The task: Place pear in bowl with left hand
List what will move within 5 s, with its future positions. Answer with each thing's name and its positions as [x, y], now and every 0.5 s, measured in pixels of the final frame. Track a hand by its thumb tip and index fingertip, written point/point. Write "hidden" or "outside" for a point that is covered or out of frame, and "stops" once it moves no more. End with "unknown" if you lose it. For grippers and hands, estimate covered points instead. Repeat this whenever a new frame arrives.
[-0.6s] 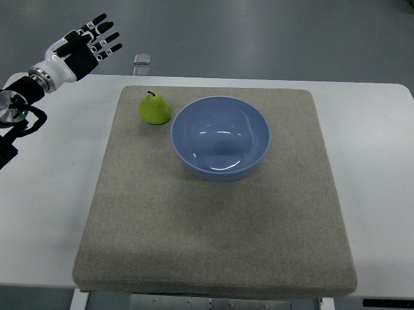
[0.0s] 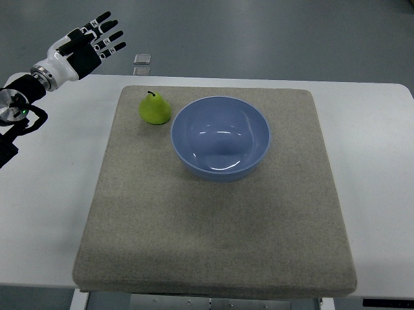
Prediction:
green pear: [155, 109] [155, 109] [155, 109] [155, 109] [156, 109] [155, 109] [161, 92] [179, 75] [197, 104] [214, 130] [220, 141]
black and white robot hand: [116, 22]/[109, 12] [127, 55]/[129, 33] [137, 87]/[148, 54] [146, 115]/[166, 72] [154, 122]/[172, 81] [159, 126]/[174, 94] [166, 110]/[178, 90] [183, 94]/[198, 73] [199, 124]/[217, 104] [212, 148]/[236, 128] [214, 138]/[247, 103]

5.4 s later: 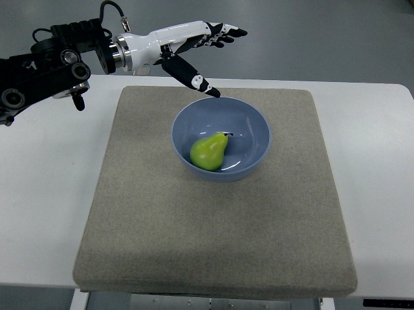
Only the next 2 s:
black and white robot hand: [219, 96]/[246, 33] [187, 68]/[196, 26] [155, 41]/[146, 19] [146, 50]/[139, 34] [139, 57]/[134, 47]

